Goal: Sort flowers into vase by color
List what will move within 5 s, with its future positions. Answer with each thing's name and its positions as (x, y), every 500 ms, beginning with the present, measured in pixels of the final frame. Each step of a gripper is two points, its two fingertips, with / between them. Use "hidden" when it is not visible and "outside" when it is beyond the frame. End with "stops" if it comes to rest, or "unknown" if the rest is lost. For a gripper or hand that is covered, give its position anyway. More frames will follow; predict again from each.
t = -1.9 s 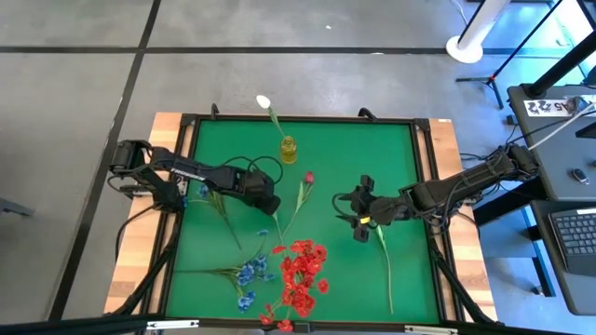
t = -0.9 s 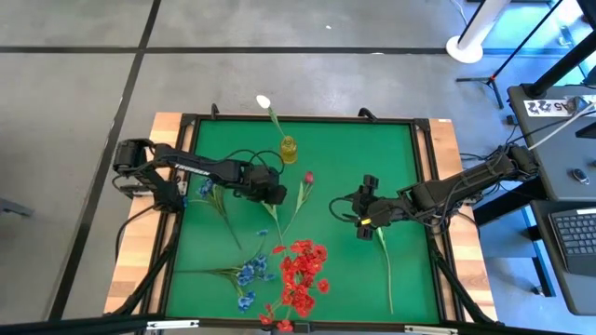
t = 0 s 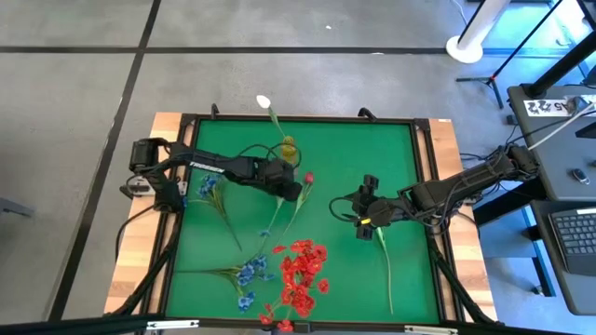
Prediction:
red tulip: (277, 198) (278, 158) (273, 219) (274, 237) (287, 250) (286, 256) stops
blue flower bunch: (214, 203) (214, 203) (215, 199) (215, 199) (215, 199) (215, 199) (215, 199) (215, 199) (217, 200) (231, 198) (228, 194)
robot's left gripper: (287, 190)/(287, 190) (281, 163)/(281, 163) (280, 223)/(280, 223) (281, 245)/(281, 245) (297, 256)/(297, 256) (293, 259)/(291, 272) (261, 238)/(264, 258) (202, 207)/(218, 210) (209, 212)/(224, 213) (222, 213)/(236, 213) (218, 204)/(232, 205)

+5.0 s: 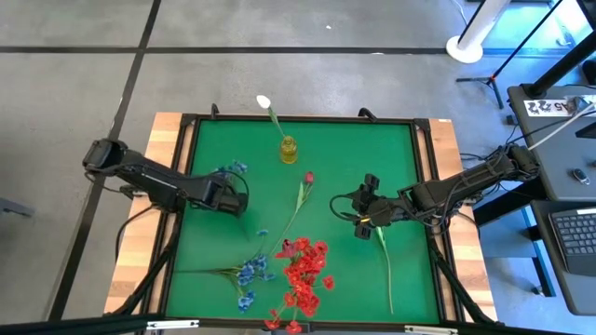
blue flower bunch: (228, 194) (227, 189) (228, 186) (237, 178) (250, 163) (270, 166) (293, 172) (286, 157) (280, 137) (278, 119) (287, 112)
robot's left gripper: (218, 204)/(232, 205) (227, 202)/(240, 201) (226, 198)/(238, 197) (236, 186)/(237, 186) (250, 172)/(250, 172) (252, 162)/(252, 162) (290, 176)/(290, 177) (289, 164)/(289, 164) (284, 143)/(284, 144) (279, 123)/(279, 123) (293, 115)/(293, 116)
robot's right gripper: (341, 213)/(344, 197) (341, 213)/(344, 197) (341, 213)/(344, 197) (341, 213)/(344, 197) (342, 213)/(345, 198) (336, 213)/(339, 197) (333, 215)/(335, 198) (329, 212)/(331, 195) (327, 184)/(327, 172) (328, 178)/(329, 168) (328, 179)/(329, 168)

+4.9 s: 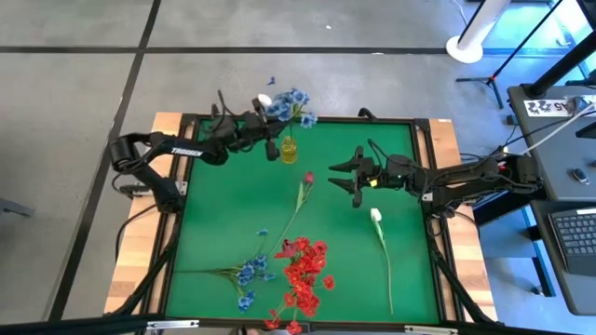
blue flower bunch: (288, 112) (285, 114) (281, 117) (270, 123) (264, 129) (280, 120) (286, 122) (288, 135) (289, 144) stops
robot's left gripper: (292, 117)/(292, 117) (296, 122)/(296, 123) (293, 117)/(293, 117) (285, 141)/(285, 141) (262, 134)/(262, 134) (284, 127)/(284, 127) (287, 131)/(288, 132) (287, 137)/(291, 148) (276, 135)/(282, 150) (257, 161)/(261, 177) (236, 234)/(232, 249)

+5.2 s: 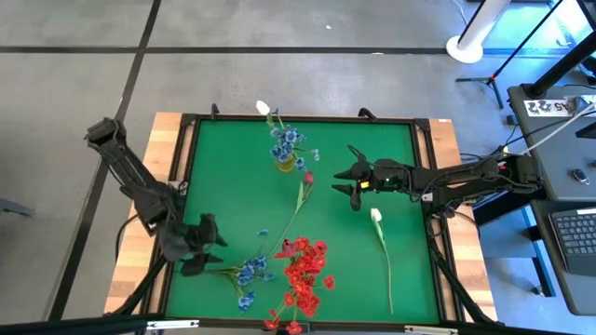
blue flower bunch: (237, 273) (237, 273) (237, 273) (247, 239) (233, 189) (226, 151) (237, 134) (258, 127) (280, 120) (282, 121) (277, 124)
robot's left gripper: (226, 247)/(223, 261) (218, 266)/(216, 281) (218, 264)/(217, 276) (231, 241)/(231, 241) (234, 191)/(234, 191) (245, 173)/(245, 174) (258, 138)/(258, 138) (280, 129)/(280, 129) (285, 133)/(285, 133) (284, 133)/(286, 137) (277, 130)/(282, 142)

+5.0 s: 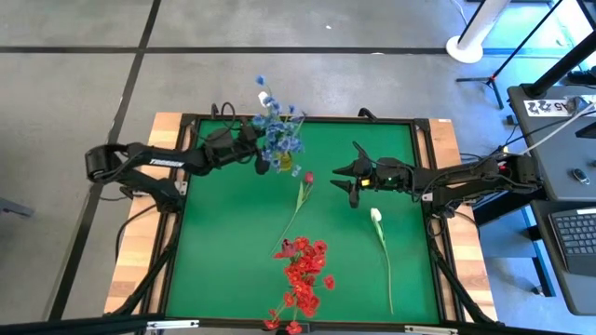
white tulip: (385, 253) (385, 253) (385, 253) (385, 253) (385, 253) (385, 253) (385, 249) (361, 175) (339, 118) (320, 100) (310, 106)
robot's left gripper: (277, 130)/(282, 142) (263, 131)/(269, 143) (246, 145)/(251, 155) (246, 160)/(249, 169) (246, 161)/(250, 171) (246, 162)/(250, 172) (247, 165)/(250, 174) (248, 162)/(250, 172) (248, 158)/(250, 169) stops
robot's right gripper: (330, 180)/(332, 172) (330, 181)/(332, 173) (347, 186)/(350, 178) (373, 222)/(379, 215) (378, 236)/(386, 230) (377, 245)/(385, 239) (376, 240)/(377, 239) (353, 164)/(353, 164) (332, 115)/(332, 115) (316, 96)/(316, 96) (308, 105)/(308, 105)

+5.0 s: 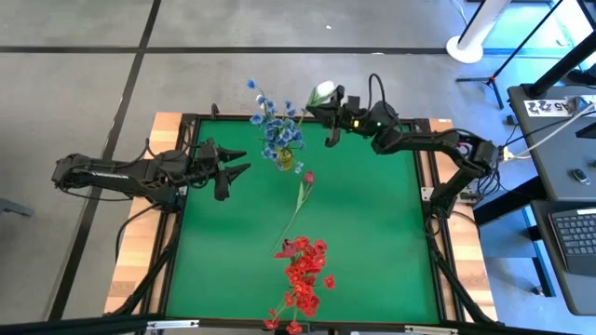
white tulip: (310, 106) (296, 114) (292, 113) (290, 118) (288, 128) (290, 137) (294, 139) stops
white tulip: (272, 125) (271, 125) (270, 125) (271, 125) (277, 124) (282, 126) stops
robot's left gripper: (246, 154)/(250, 165) (246, 155)/(250, 166) (246, 156)/(250, 167) (246, 156)/(250, 167) (245, 155)/(249, 165) (245, 154)/(249, 164) (245, 154)/(249, 164) (245, 154)/(249, 164) (252, 181)/(255, 190) (274, 207)/(277, 216) (292, 216)/(297, 226)
robot's right gripper: (308, 105)/(308, 105) (292, 111)/(292, 111) (288, 107)/(288, 107) (287, 116)/(287, 116) (286, 131)/(286, 130) (288, 138)/(288, 133) (295, 137)/(296, 122) (305, 135)/(306, 119) (331, 133)/(337, 118) (336, 171)/(341, 156) (342, 206)/(347, 190)

